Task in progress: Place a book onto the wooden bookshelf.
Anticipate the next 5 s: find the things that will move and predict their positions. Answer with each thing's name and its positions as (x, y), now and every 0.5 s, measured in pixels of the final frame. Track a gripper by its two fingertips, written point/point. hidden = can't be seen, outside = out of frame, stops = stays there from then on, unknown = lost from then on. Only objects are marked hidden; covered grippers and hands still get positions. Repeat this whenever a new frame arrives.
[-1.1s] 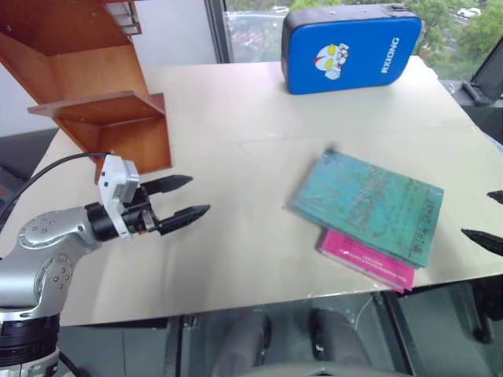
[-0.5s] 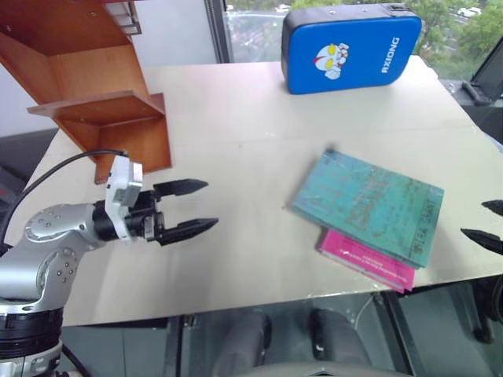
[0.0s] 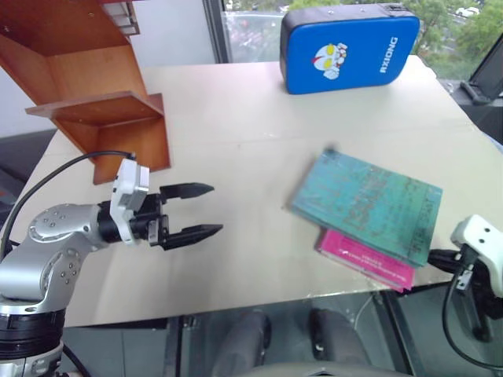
teal book: (371, 204) (340, 181) (332, 176) (331, 179) (317, 178) (288, 179) (286, 179) (288, 178) (290, 177) (281, 153) (244, 48)
pink book: (377, 232) (340, 201) (333, 196) (330, 199) (324, 198) stops
left gripper: (215, 188)/(223, 226) (215, 188)/(226, 225) (219, 186)/(231, 222) (220, 185)/(232, 221) (213, 184)/(225, 219) (202, 178)/(217, 207) (200, 174)/(219, 182) (225, 176)/(238, 179) (250, 178)/(258, 176) (254, 158)/(258, 153) (216, 61)/(222, 55)
right gripper: (429, 251)/(425, 258) (358, 230)/(354, 235) (353, 200)/(349, 204) (378, 153)/(375, 157) (361, 161)/(358, 165) (338, 165)/(332, 172) (376, 163)/(354, 195) (365, 161)/(342, 200) (355, 158)/(330, 206) (345, 153)/(321, 205) (341, 128)/(317, 179)

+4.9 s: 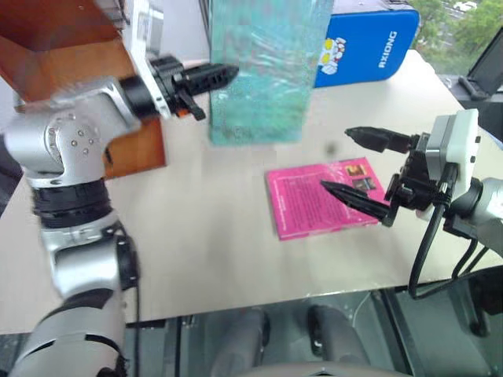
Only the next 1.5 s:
teal book: (265, 60) (161, 2) (88, 75) (88, 90)
left gripper: (233, 75)/(239, 69) (148, 2)/(153, 0) (88, 71)/(91, 61) (71, 91)/(72, 81)
right gripper: (344, 131)/(320, 182) (327, 118)/(307, 167) (319, 100)/(298, 155) (318, 72)/(294, 134)

